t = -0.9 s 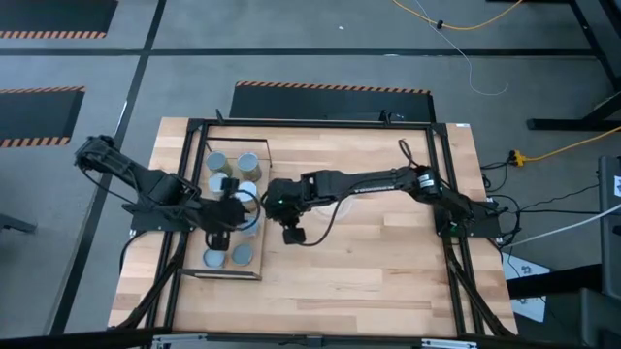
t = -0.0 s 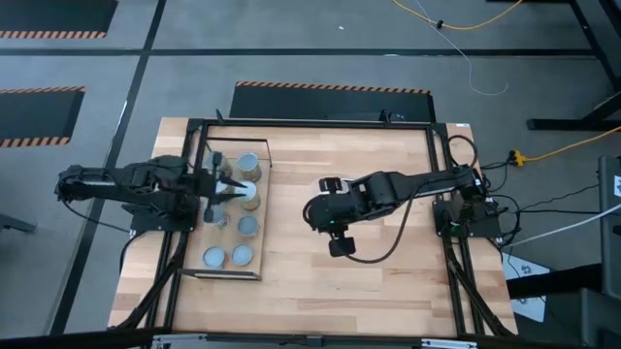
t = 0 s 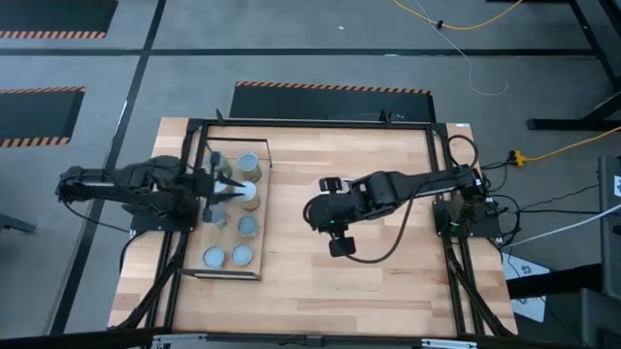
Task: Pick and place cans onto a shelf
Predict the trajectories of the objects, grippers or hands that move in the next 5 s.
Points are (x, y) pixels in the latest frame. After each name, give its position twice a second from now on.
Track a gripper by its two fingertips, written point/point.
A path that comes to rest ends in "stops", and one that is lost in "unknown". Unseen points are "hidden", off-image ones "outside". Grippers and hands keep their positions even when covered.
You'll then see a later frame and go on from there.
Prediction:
robot's left gripper: (247, 188)/(246, 195) (233, 188)/(232, 195) (237, 198)/(236, 204) (244, 201)/(242, 206) stops
robot's right gripper: (321, 222)/(320, 219) (322, 222)/(321, 219) (324, 222)/(323, 219) (324, 222)/(323, 219) (340, 215)/(340, 211) (363, 198)/(363, 194) (380, 201)/(380, 198) (398, 198)/(397, 195) (395, 200)/(394, 197) (390, 193)/(390, 190) (389, 193)/(389, 190)

